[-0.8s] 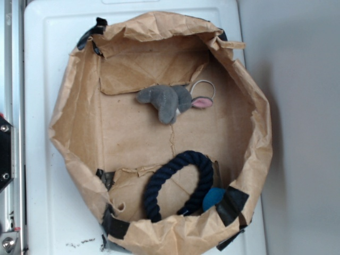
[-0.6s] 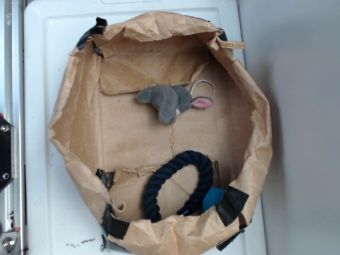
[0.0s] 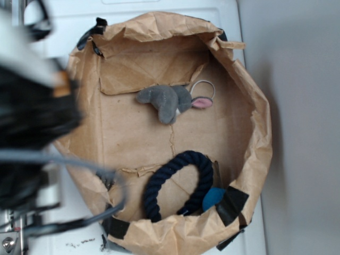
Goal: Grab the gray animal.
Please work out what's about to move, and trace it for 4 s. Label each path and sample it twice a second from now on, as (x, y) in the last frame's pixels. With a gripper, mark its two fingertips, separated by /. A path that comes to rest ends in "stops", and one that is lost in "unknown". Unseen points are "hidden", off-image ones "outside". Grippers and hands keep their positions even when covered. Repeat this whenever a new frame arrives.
black robot gripper: (27, 178)/(37, 120) (130, 143)/(139, 85) (134, 141)/(140, 83) (138, 140)/(140, 81) (160, 135)/(158, 80) (181, 131)/(175, 81) (180, 126)/(174, 88) (178, 121)/(174, 96) (177, 118)/(173, 100)

